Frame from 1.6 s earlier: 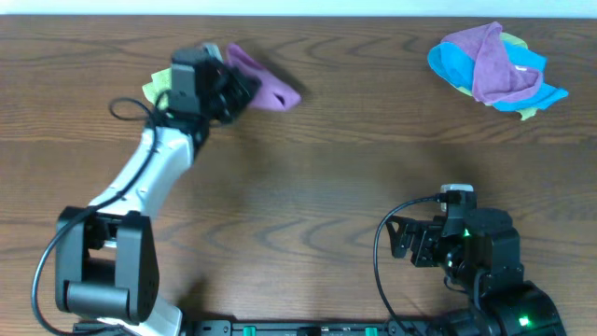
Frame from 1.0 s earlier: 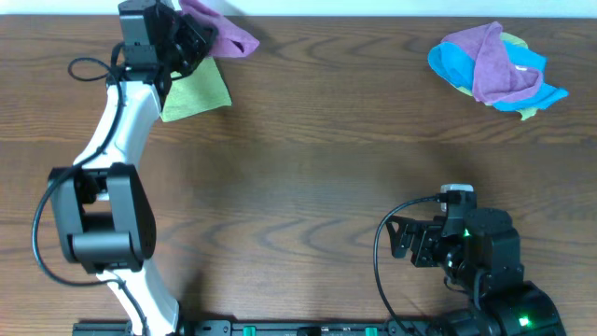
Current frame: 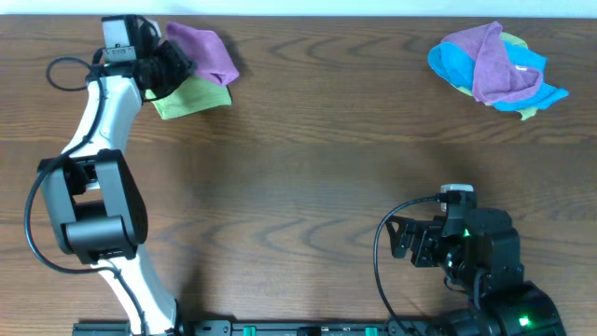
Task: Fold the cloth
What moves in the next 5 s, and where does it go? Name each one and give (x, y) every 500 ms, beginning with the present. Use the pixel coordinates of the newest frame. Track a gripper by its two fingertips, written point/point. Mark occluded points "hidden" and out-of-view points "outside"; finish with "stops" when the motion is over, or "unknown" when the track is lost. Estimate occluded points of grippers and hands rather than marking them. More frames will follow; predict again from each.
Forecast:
folded purple cloth: (200, 56) (192, 68) (185, 79) (184, 81) (183, 85) (183, 86) stops
robot's left gripper: (191, 66)/(192, 66) (178, 87)/(178, 87) (170, 98)/(179, 92) (166, 101)/(182, 90) (156, 77)/(174, 64) (192, 59)/(206, 48) (191, 62)/(204, 50) (196, 63)/(208, 51) (200, 67)/(213, 54) (181, 62)/(203, 45) (163, 82)/(200, 64)

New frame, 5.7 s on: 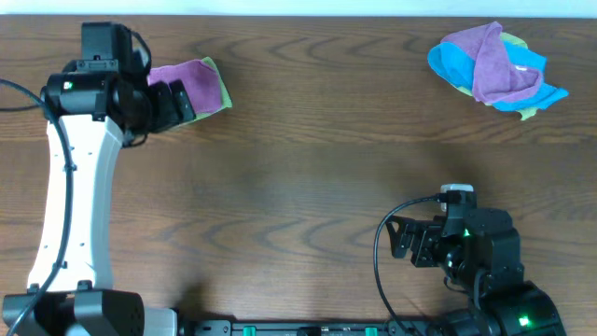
robot's left gripper: (144, 129)/(189, 111) (123, 142)/(173, 126) (144, 207)/(188, 194) (145, 243)/(188, 230) (142, 247)/(186, 235) stops
robot's right gripper: (387, 218)/(432, 219) (387, 218)/(432, 219) (387, 219)/(431, 220) (387, 219)/(431, 220) (387, 219)/(431, 220) (387, 219)/(431, 220) (387, 219)/(431, 220) (404, 215)/(452, 215) (419, 231)/(468, 230) stops

